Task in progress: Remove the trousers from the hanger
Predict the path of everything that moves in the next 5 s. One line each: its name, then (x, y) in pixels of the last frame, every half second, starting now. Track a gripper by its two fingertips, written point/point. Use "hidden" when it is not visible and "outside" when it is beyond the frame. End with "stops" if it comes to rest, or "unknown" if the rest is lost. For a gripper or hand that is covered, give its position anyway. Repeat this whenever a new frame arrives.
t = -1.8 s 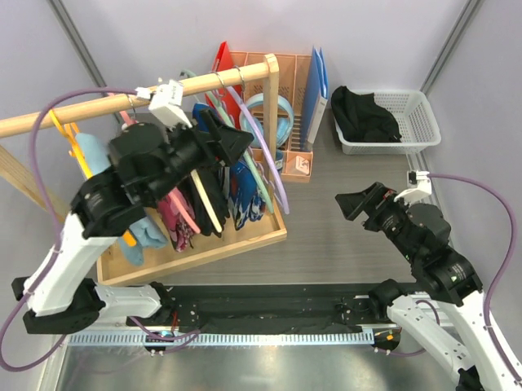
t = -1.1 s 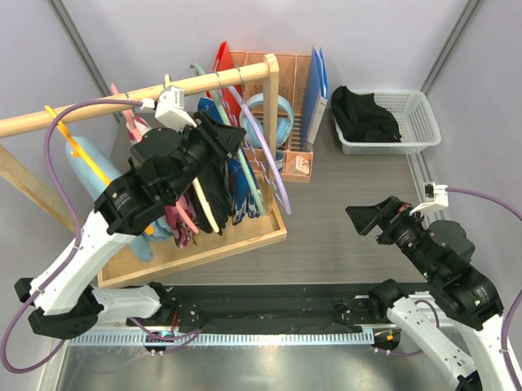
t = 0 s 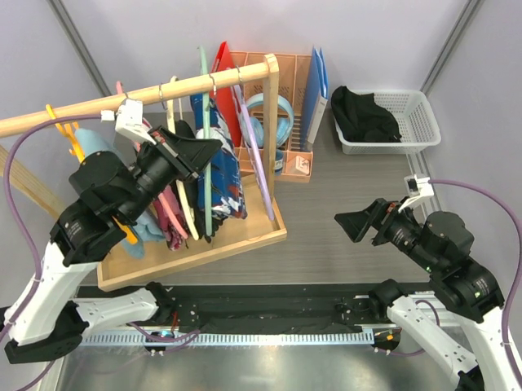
blue patterned trousers: (219, 159) (210, 192) (199, 243) (206, 283) (224, 288) (252, 268) (295, 225) (335, 182) (333, 154) (330, 141) (331, 136)
mint green hanger: (206, 140) (191, 175) (186, 223) (202, 261) (224, 264) (254, 242) (300, 196) (344, 152) (353, 124) (355, 109) (352, 103)
lilac hanger: (253, 147) (250, 149) (248, 150) (244, 150) (246, 150) (248, 147) (248, 146) (248, 146) (260, 133) (262, 122) (257, 119)
robot's left gripper: (218, 139)/(218, 139) (200, 179)/(200, 179) (181, 248)/(181, 248) (190, 279)/(190, 279) (228, 281)/(228, 281) (249, 255)/(249, 255) (305, 194)/(305, 194) (358, 142)/(359, 142) (371, 105)/(371, 105) (371, 89)/(371, 89) (370, 82)/(370, 82)
robot's right gripper: (336, 213)/(358, 211) (334, 216)/(357, 211) (330, 219)/(354, 214) (334, 223)/(359, 219) (344, 217)/(371, 216) (344, 216)/(371, 216) (347, 212)/(374, 212) (357, 207)/(385, 205) (344, 190)/(374, 177) (343, 165)/(373, 154) (345, 152)/(370, 144)

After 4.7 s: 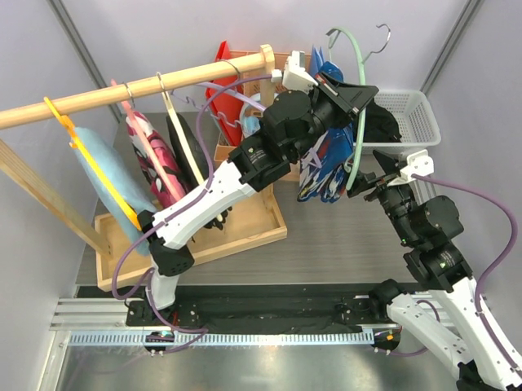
blue patterned trousers: (328, 138) (333, 134) (329, 138) (328, 140) (327, 140) (330, 142) (340, 147) (349, 147) (357, 141) (375, 112) (451, 92)
mint green hanger: (355, 106) (351, 101) (351, 104) (349, 106) (350, 106) (351, 106) (352, 108) (355, 111) (356, 111) (350, 115) (332, 127)
lilac hanger: (259, 119) (255, 119) (256, 119) (256, 119) (255, 119) (255, 119) (254, 120) (253, 120) (251, 122) (251, 130) (243, 135)
robot's left gripper: (371, 85)/(371, 85) (366, 80)/(366, 79) (366, 83)/(367, 83) (365, 86)/(365, 86) (366, 84)/(366, 84) (367, 83)/(367, 83) (363, 82)/(363, 82) (363, 85)/(363, 85) (363, 85)/(363, 85) (358, 91)/(358, 91) (348, 107)/(348, 107)
robot's right gripper: (343, 160)/(372, 149) (349, 150)/(374, 143) (343, 157)/(371, 147) (333, 166)/(360, 155) (331, 168)/(359, 157) (336, 155)/(358, 148) (356, 148)/(360, 147) (368, 145)/(371, 144) (378, 135)/(381, 135) (400, 106)/(402, 107) (479, 76)/(481, 78)

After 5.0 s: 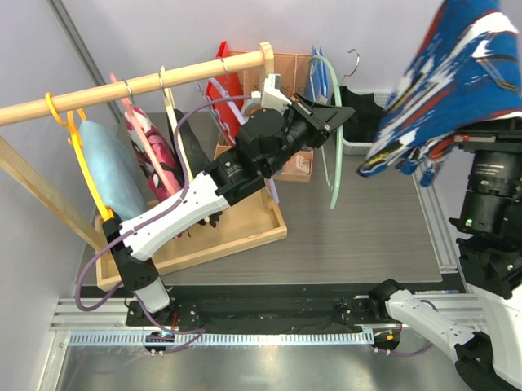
blue patterned trousers: (450, 91) (468, 121) (419, 107) (414, 124) (406, 126) (388, 110) (380, 109) stops
mint green hanger: (332, 127) (330, 127) (335, 120) (340, 116) (352, 106) (356, 99) (357, 95) (352, 91) (346, 86) (273, 80) (186, 69)
lilac hanger: (243, 135) (236, 135) (227, 138) (235, 143) (243, 144) (248, 140) (250, 136) (249, 135) (249, 136) (223, 152) (212, 158)
robot's left gripper: (348, 107)/(348, 107) (345, 107)/(345, 107) (352, 108)/(352, 108) (356, 119)/(356, 119) (366, 113)/(366, 113) (370, 108)/(370, 108) (370, 100)/(370, 100) (367, 77)/(367, 77) (359, 74)/(359, 74) (279, 57)/(278, 57) (211, 42)/(211, 42)
robot's right gripper: (479, 76)/(481, 78) (514, 94)/(518, 97) (426, 89)/(431, 90) (437, 100)/(441, 101) (416, 92)/(419, 93) (381, 74)/(384, 75) (366, 90)/(390, 98) (381, 94)/(409, 109) (370, 136)/(397, 139) (359, 168)/(378, 157) (323, 120)/(338, 117)

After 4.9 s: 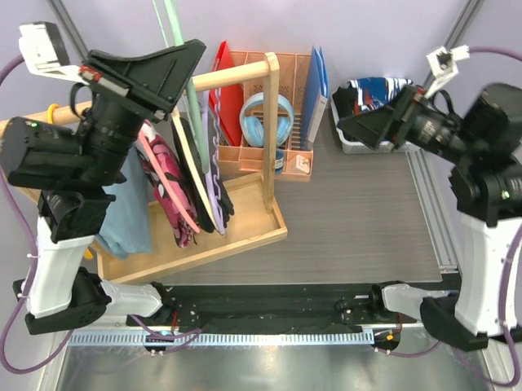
mint green hanger: (184, 69) (198, 69) (197, 71) (202, 78) (229, 83) (351, 82) (404, 144) (343, 241) (329, 277) (319, 262) (289, 222)
robot's left gripper: (206, 41)/(206, 41) (227, 53)/(227, 53) (206, 51)/(206, 51) (221, 54)/(221, 54) (221, 74)/(227, 74) (219, 84)/(225, 92) (213, 116)/(225, 129) (190, 128)/(204, 143) (189, 136)/(205, 149) stops
robot's right gripper: (337, 121)/(352, 118) (233, 166)/(253, 149) (201, 148)/(215, 134) (199, 126)/(201, 124) (219, 132)/(221, 130) (326, 113)/(326, 112) (405, 181)/(405, 181) (340, 265)/(341, 265) (329, 296)/(330, 296) (321, 287)/(321, 287) (292, 254)/(293, 254)

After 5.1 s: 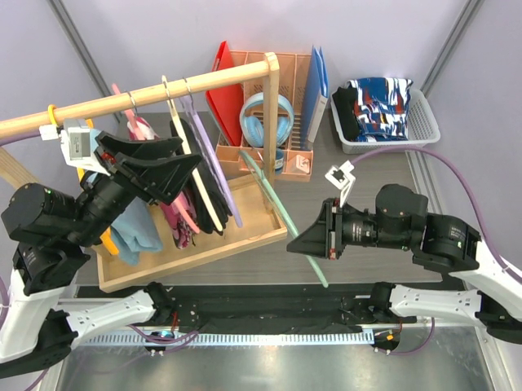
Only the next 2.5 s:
mint green hanger: (284, 216) (259, 160) (248, 147) (250, 144) (245, 146) (255, 144)
robot's left gripper: (186, 138)/(202, 152) (170, 148)/(185, 162) (161, 158)/(176, 171) (162, 163)/(176, 175) (147, 188)/(156, 200) (134, 207)/(139, 220)
robot's right gripper: (287, 245)/(288, 244) (259, 194)/(260, 194) (241, 181)/(243, 180) (243, 172)/(245, 171) (239, 183)/(256, 179) (282, 198)/(303, 194)

